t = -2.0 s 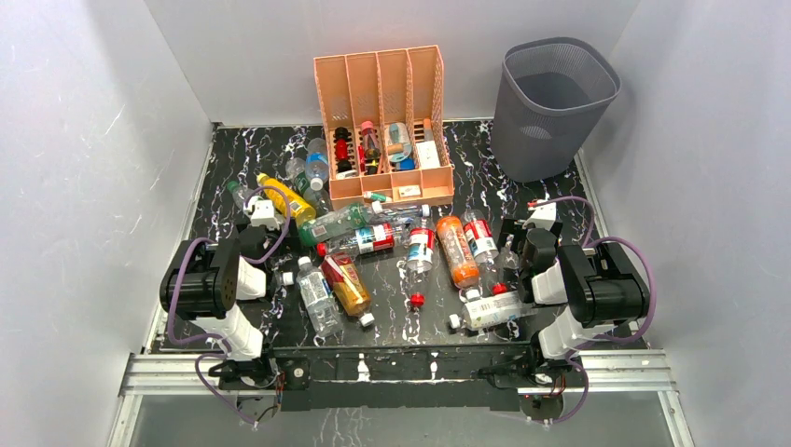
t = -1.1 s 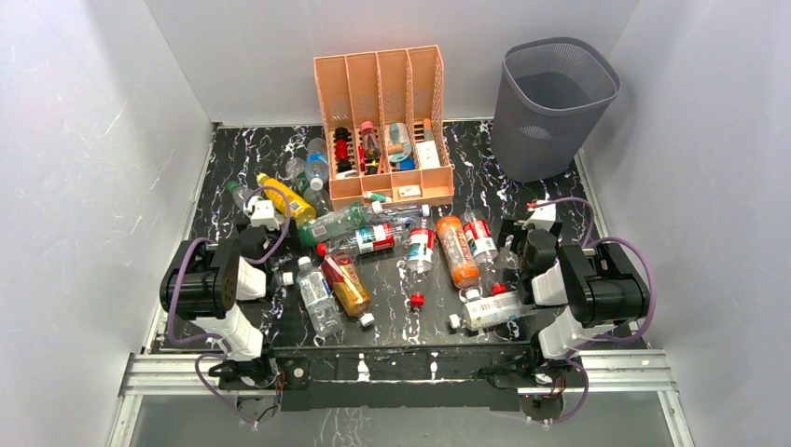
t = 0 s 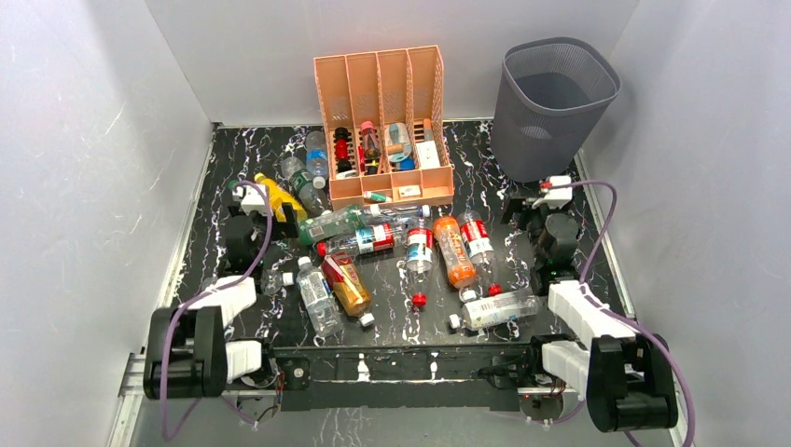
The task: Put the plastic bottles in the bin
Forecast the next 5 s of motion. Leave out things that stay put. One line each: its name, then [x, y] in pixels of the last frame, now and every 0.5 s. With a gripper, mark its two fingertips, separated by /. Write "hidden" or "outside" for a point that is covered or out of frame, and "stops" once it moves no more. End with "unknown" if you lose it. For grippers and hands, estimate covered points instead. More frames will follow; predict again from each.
red-capped bottle with red, white and blue label: [419, 261] [419, 261] [419, 261] [419, 261] [419, 261] [419, 261] [420, 261] [423, 258] [425, 255] [427, 252] [430, 248]
left gripper: [230, 204]/[287, 204] [254, 173]/[277, 194] [284, 139]/[266, 185] [307, 170]/[280, 201] [327, 190]/[300, 216] [396, 240]/[397, 254] [428, 247]/[430, 281] [430, 248]/[427, 276] [430, 250]/[427, 275] stops
right gripper: [508, 200]/[566, 204] [508, 177]/[530, 166] [505, 159]/[484, 131] [484, 208]/[459, 188] [484, 211]/[462, 194] [484, 225]/[463, 212] [481, 228]/[461, 216] [482, 228]/[462, 217] [473, 228]/[454, 216] [463, 228]/[445, 215] [453, 228]/[436, 214]

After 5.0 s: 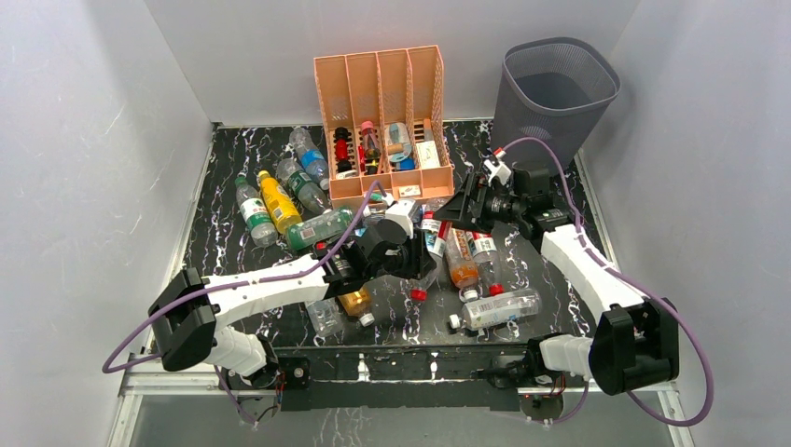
red-capped bottle with red, white and blue label: [430, 248] [431, 248] [432, 246] [433, 243] [438, 230] [449, 180] [473, 111] [520, 70] [555, 49] [578, 51] [552, 83]
left gripper: [431, 256]/[429, 274] [433, 253]/[432, 275] [434, 252]/[434, 277] [425, 258]/[423, 284] [407, 272]/[395, 297] [391, 290]/[373, 313] [391, 301]/[370, 327] [394, 301]/[375, 327] [396, 303]/[380, 326] [400, 301]/[387, 324] [413, 301]/[400, 323]
right gripper: [452, 228]/[435, 214] [448, 230]/[430, 217] [446, 231]/[428, 218] [447, 229]/[428, 217] [452, 213]/[434, 202] [466, 164]/[449, 153] [491, 104]/[475, 89] [537, 75]/[522, 53] [557, 69]/[543, 53] [574, 73]/[559, 58] [567, 94]/[551, 78]

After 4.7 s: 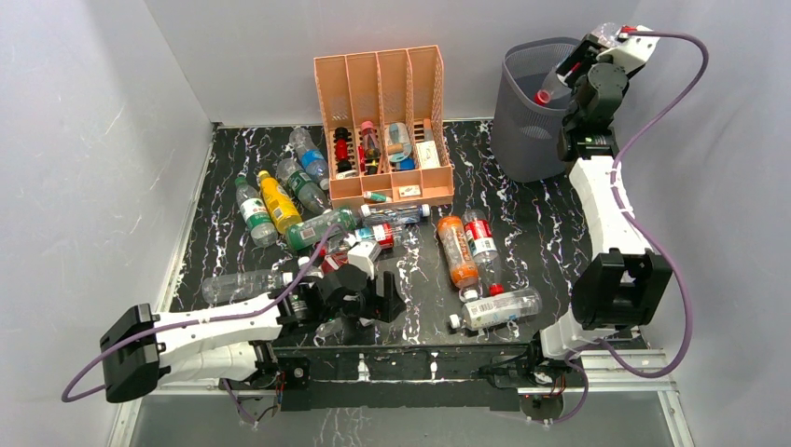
red-capped bottle with red, white and blue label: [576, 63] [536, 95] [545, 107] [551, 110] [547, 114] [546, 117] stops
clear bottle with white label: [497, 310] [497, 310] [497, 310] [497, 310] [496, 308] [496, 305] [487, 297] [463, 284] [440, 263] [419, 243] [421, 241]
left gripper: [403, 300]/[391, 322] [419, 301]/[405, 324] [447, 306]/[431, 336] [463, 314]/[447, 344] [466, 313]/[451, 340] [465, 307]/[453, 330] [454, 301]/[446, 322] [426, 294]/[421, 315] [403, 281]/[405, 299] [382, 269]/[392, 285] [384, 267]/[394, 282]
right gripper: [571, 83]/[557, 68] [564, 101]/[547, 85] [551, 166]/[530, 148] [543, 198]/[522, 179] [542, 202]/[520, 183] [541, 205]/[519, 184] [536, 203]/[515, 182] [526, 194]/[506, 174] [513, 198]/[492, 175] [498, 200]/[476, 175] [463, 207]/[440, 189]

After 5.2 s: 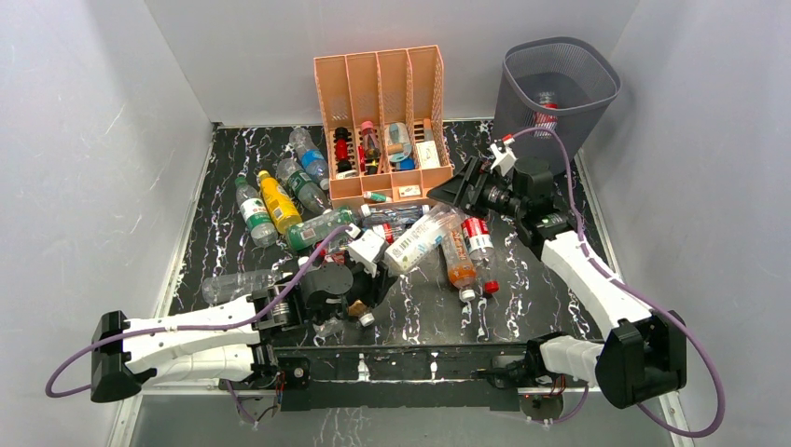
clear bottle with white label: [421, 241] [423, 239] [425, 238] [426, 236] [451, 179] [502, 111] [561, 63] [576, 65] [531, 105] stops
left gripper: [384, 267]/[394, 282] [389, 268]/[397, 287] [393, 269]/[400, 292] [398, 270]/[403, 297] [400, 273]/[404, 302] [404, 276]/[405, 304] [409, 278]/[409, 307] [412, 279]/[413, 309] [413, 279]/[415, 309] [438, 271]/[436, 305] [468, 238]/[466, 280]
right gripper: [452, 210]/[429, 194] [452, 214]/[429, 199] [452, 219]/[430, 205] [451, 223]/[430, 210] [473, 171]/[454, 155] [518, 119]/[499, 102] [563, 85]/[546, 68] [589, 78]/[572, 60] [575, 85]/[555, 67] [570, 105]/[548, 83] [551, 141]/[527, 120]

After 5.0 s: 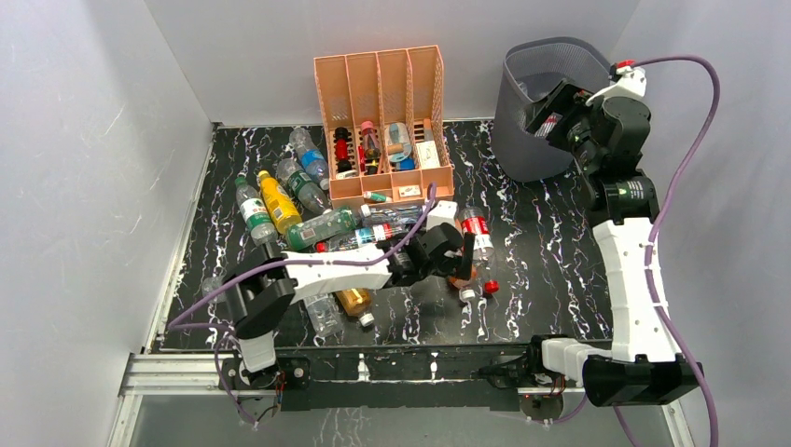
orange drink bottle: [456, 257] [456, 257] [452, 258] [430, 263] [395, 260] [389, 241] [394, 235] [402, 233] [410, 228] [414, 221] [417, 214]
left gripper: [471, 235]/[468, 278] [472, 223]/[471, 257] [469, 229]/[465, 258] [448, 238]/[444, 265] [403, 235]/[404, 275] [398, 225]/[397, 258] [405, 222]/[401, 251] [412, 220]/[407, 248] [416, 216]/[412, 243] [412, 222]/[406, 251] [403, 233]/[397, 262]
right gripper: [549, 144]/[525, 123] [551, 153]/[528, 135] [546, 169]/[521, 150] [539, 176]/[514, 160] [477, 192]/[454, 177] [448, 201]/[425, 188] [432, 205]/[410, 192] [429, 206]/[407, 194] [429, 207]/[407, 196] [431, 204]/[408, 193] [433, 200]/[410, 188]

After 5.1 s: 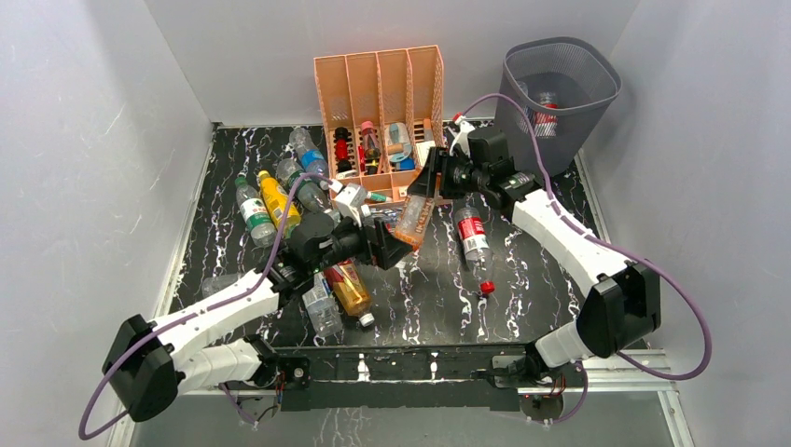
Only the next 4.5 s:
red-capped bottle with red, white and blue label: [545, 120] [545, 120] [545, 120] [545, 120] [545, 120] [545, 120] [543, 123] [535, 133] stops
clear bottle with white label: [530, 109] [530, 109] [530, 109] [530, 109] [529, 109] [528, 109] [523, 111] [515, 119] stops
orange drink bottle: [418, 212] [445, 165] [473, 118] [497, 91] [519, 85] [540, 79] [533, 91] [528, 113] [541, 134] [544, 138]
grey mesh bin: [551, 107] [551, 107] [551, 107] [551, 107] [551, 107] [551, 107] [550, 111] [540, 121] stops
left gripper: [402, 235]/[395, 264] [404, 245]/[394, 273] [407, 256]/[393, 281] [411, 264]/[396, 287] [418, 268]/[405, 291] [426, 272]/[414, 295] [429, 274]/[419, 298] [432, 273]/[422, 296] [439, 268]/[430, 291] [453, 251]/[451, 280]
right gripper: [434, 199]/[410, 188] [464, 155]/[443, 141] [494, 112]/[476, 94] [518, 87]/[502, 68] [537, 83]/[520, 66] [556, 79]/[538, 64] [548, 88]/[529, 77] [551, 93]/[508, 87] [587, 80]/[514, 85] [570, 110]/[519, 105]

